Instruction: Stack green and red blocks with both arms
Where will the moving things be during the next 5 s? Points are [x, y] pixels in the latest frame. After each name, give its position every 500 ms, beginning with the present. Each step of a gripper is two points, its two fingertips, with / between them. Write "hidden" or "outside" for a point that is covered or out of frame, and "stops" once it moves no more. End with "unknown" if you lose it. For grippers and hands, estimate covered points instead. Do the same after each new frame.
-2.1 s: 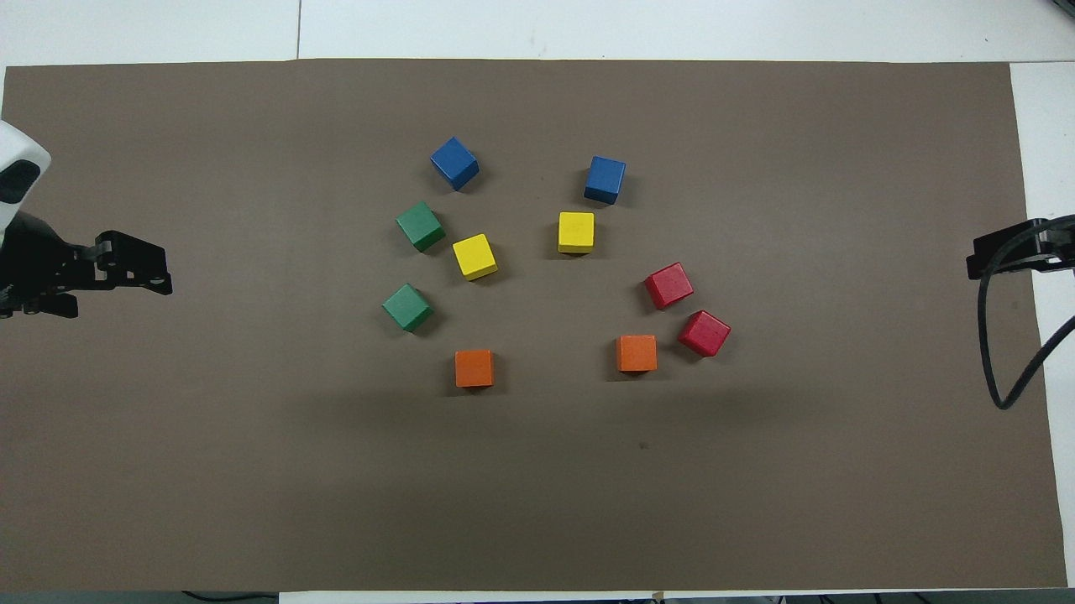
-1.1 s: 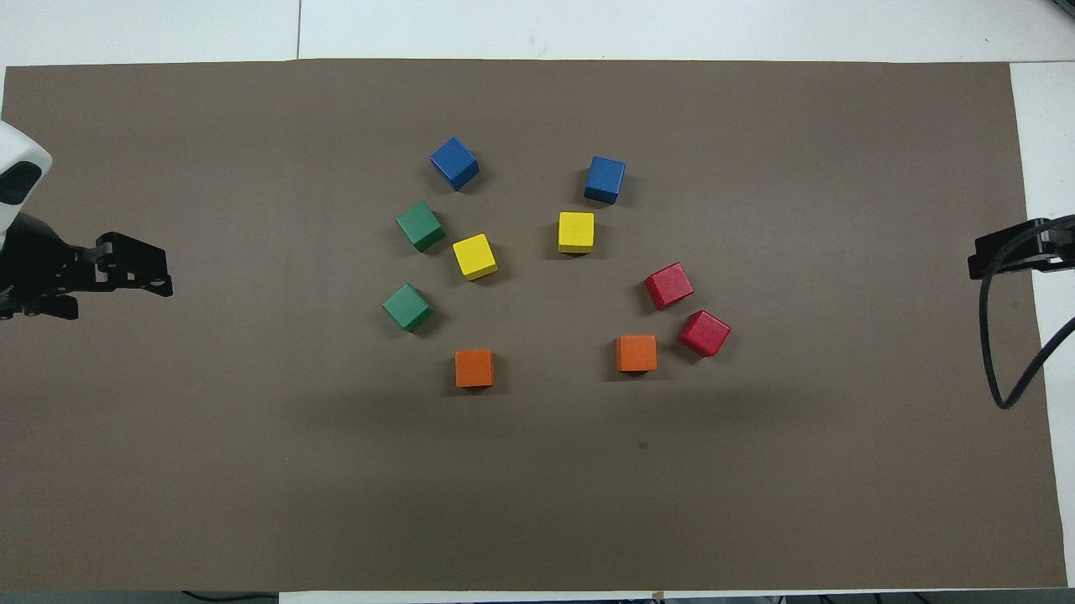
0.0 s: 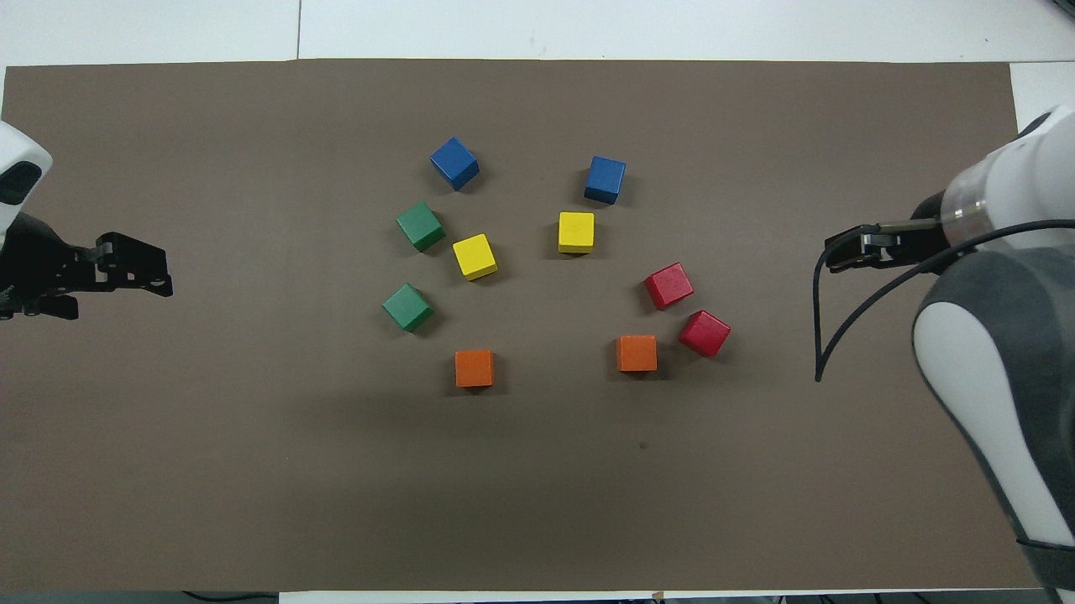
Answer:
robot's left gripper: [161, 285]/[72, 307] [163, 285]/[74, 307] [164, 285]/[74, 307] [167, 286]/[77, 307] [171, 309]/[80, 330] [166, 298]/[73, 323] [296, 253]/[224, 285] [378, 237]/[318, 270] [410, 252]/[355, 281] [412, 256]/[361, 289] [419, 267]/[367, 300]
robot's right gripper: [921, 262]/[837, 263] [863, 292]/[785, 290] [833, 306]/[758, 303] [802, 316]/[730, 314] [775, 323]/[707, 320] [765, 331]/[699, 328] [752, 332]/[689, 330] [744, 329]/[682, 327] [743, 330]/[682, 327] [763, 325]/[703, 319] [768, 326]/[708, 315]

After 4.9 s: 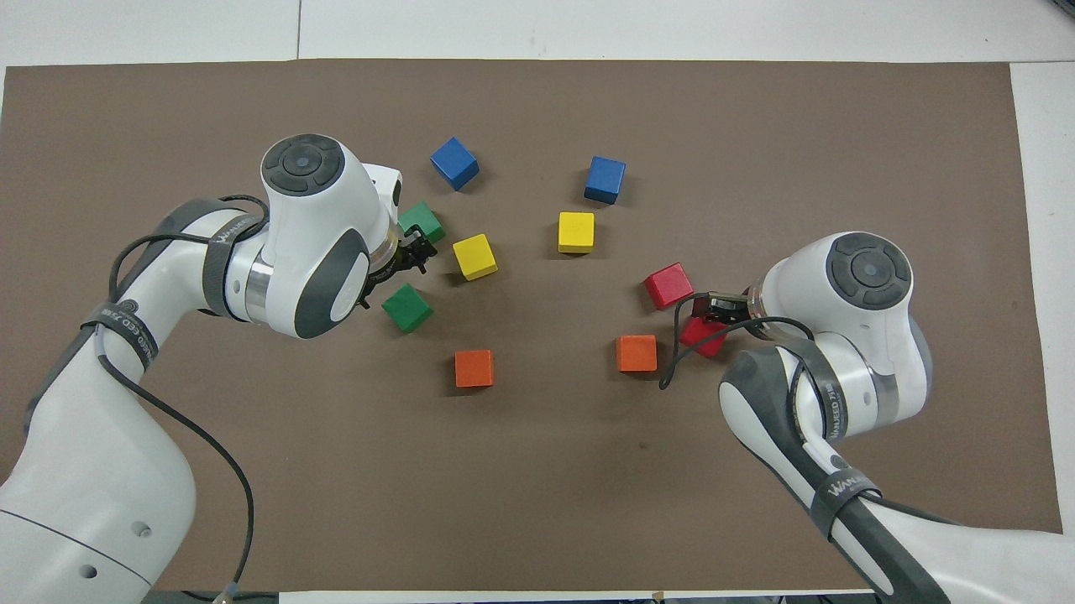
green block: [406, 307] [406, 307] [406, 307] [405, 309] [366, 300] [242, 291] [190, 277] [197, 260] stops
robot's left gripper: [417, 266]/[365, 298] [422, 272]/[371, 304] [417, 278]/[376, 305] [417, 289]/[388, 308] [376, 278]/[344, 296] [251, 273]/[213, 280] [208, 259]/[172, 262] [210, 240]/[175, 242] [210, 243]/[174, 244] [216, 244]/[175, 245] [216, 238]/[154, 240]
robot's right gripper: [769, 326]/[708, 315] [763, 324]/[704, 310] [762, 323]/[704, 303] [747, 324]/[690, 300] [746, 325]/[688, 301] [747, 327]/[690, 302] [747, 330]/[690, 305] [744, 334]/[687, 309] [744, 338]/[687, 314] [741, 338]/[685, 314] [726, 334]/[691, 319]

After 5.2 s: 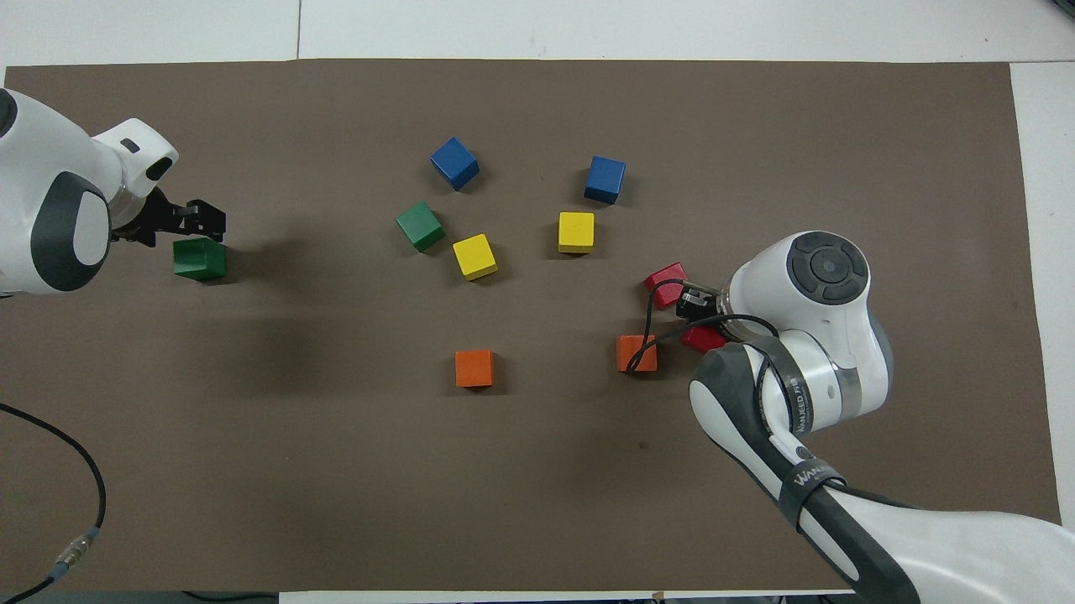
green block: [420, 226] [420, 226] [420, 226] [420, 226] [420, 226] [420, 227] [422, 228] [423, 230] [423, 230] [409, 230] [306, 224]
red block: [707, 334] [713, 326] [788, 296] [845, 281] [835, 279] [830, 280] [830, 280] [830, 280] [830, 280] hidden hidden
robot's left gripper: [214, 233]/[151, 238] [287, 210]/[229, 237] [384, 203]/[331, 238] [430, 183]/[379, 216] [436, 189]/[385, 220] [436, 190]/[384, 220] [441, 204]/[391, 233] [443, 206]/[394, 236] [438, 211]/[401, 236] [427, 219]/[399, 238] [318, 210]/[283, 224]
robot's right gripper: [725, 333]/[693, 319] [735, 328]/[701, 315] [811, 288]/[774, 284] [869, 272]/[833, 272] [853, 268]/[819, 270] [848, 270]/[814, 275] [857, 274]/[804, 282] [875, 262]/[816, 271] [871, 218]/[800, 229] [754, 253]/[684, 264] [727, 273]/[664, 284]

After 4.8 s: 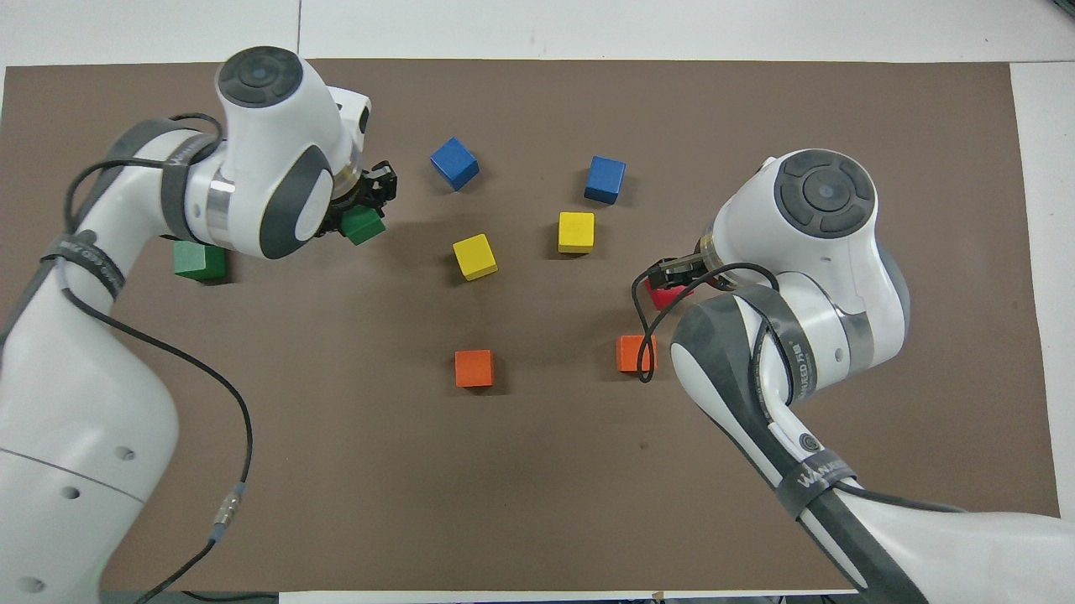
green block: [361, 223] [208, 225] [138, 231] [156, 237] [169, 244] [168, 245] [170, 245] [173, 247] stops
red block: [669, 285] [669, 285] [669, 285] [669, 285] [669, 285] [669, 285] [675, 280] [715, 249] [811, 225] [865, 236] [851, 255]
robot's left gripper: [371, 210]/[340, 227] [233, 215]/[195, 225] [163, 226]/[125, 231] [185, 240]/[149, 242] [195, 238]/[160, 242] [195, 239]/[160, 243] [197, 240]/[162, 244] stops
robot's right gripper: [734, 269]/[669, 281] [712, 272]/[651, 285] [707, 269]/[648, 286] [704, 276]/[648, 296] [704, 279]/[648, 298] [701, 279]/[646, 298] [690, 284]/[653, 297] [714, 269]/[681, 278] [842, 220]/[804, 228] [876, 244]/[840, 253] [863, 267]/[828, 275]

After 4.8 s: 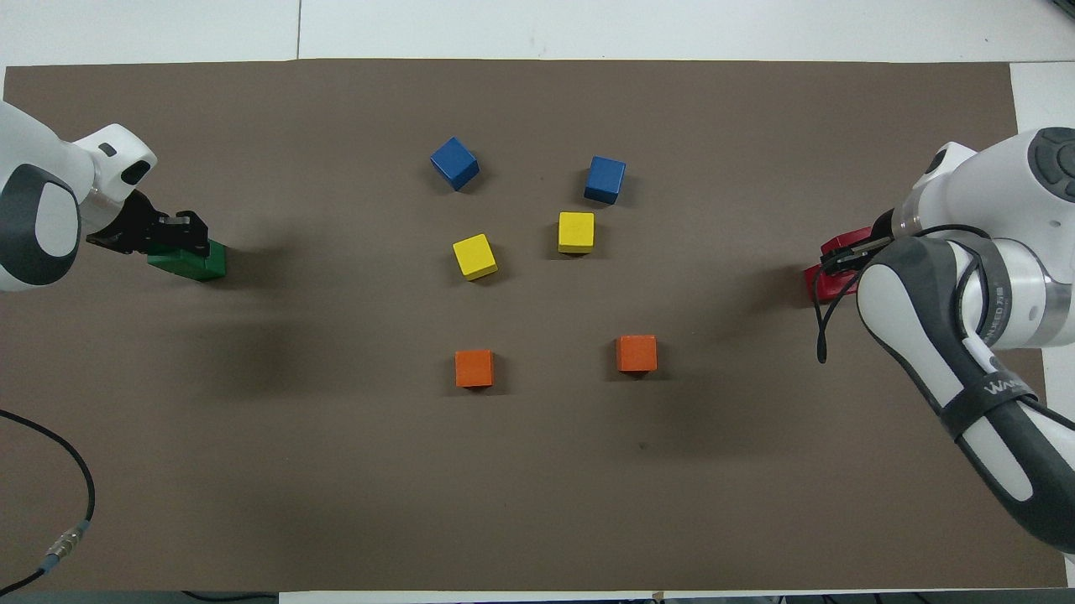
robot's left gripper: [200, 248]/[166, 251] [201, 246]/[166, 250] [201, 245]/[166, 249] [213, 247]/[153, 253] [202, 241]/[140, 247] [154, 246]/[83, 253] [114, 273]/[33, 280] [123, 277]/[40, 283] [131, 275]/[43, 280] stops
robot's right gripper: [866, 259]/[831, 267] [862, 276]/[827, 285] stops

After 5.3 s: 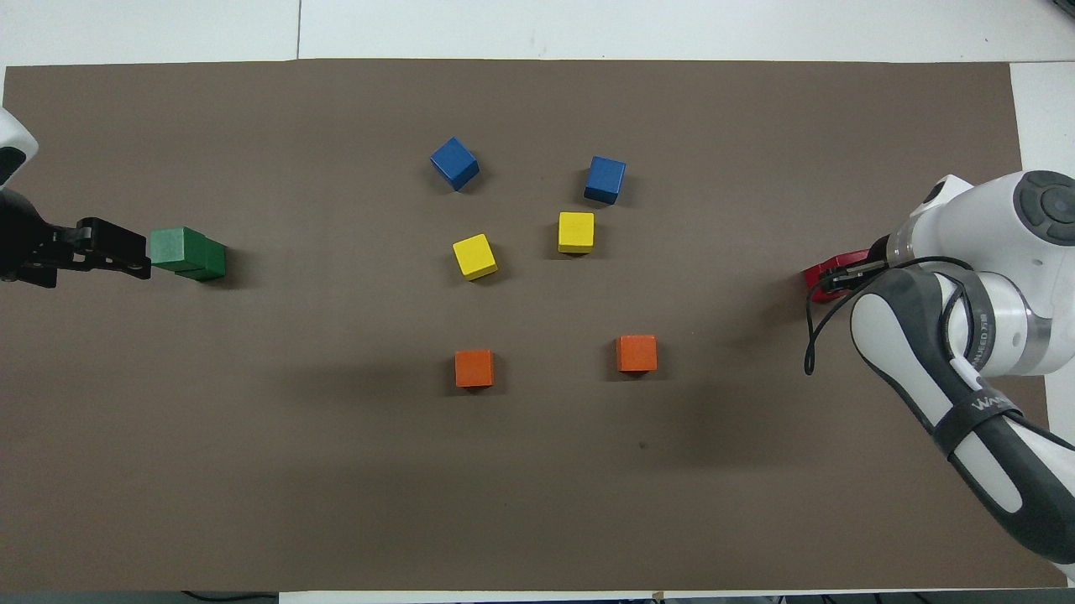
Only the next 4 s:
robot's left gripper: [139, 267]/[49, 277] [146, 268]/[56, 277] [145, 268]/[55, 276] [139, 268]/[47, 276] [135, 277]/[43, 286] [131, 264]/[39, 274] [147, 265]/[59, 274] [154, 257]/[67, 265] [155, 248]/[68, 256]
robot's right gripper: [863, 279]/[828, 285] [873, 277]/[822, 285] [880, 275]/[820, 285] [906, 230]/[838, 236] [986, 228]/[899, 236] [1029, 265]/[938, 271] [1050, 264]/[956, 269] stops

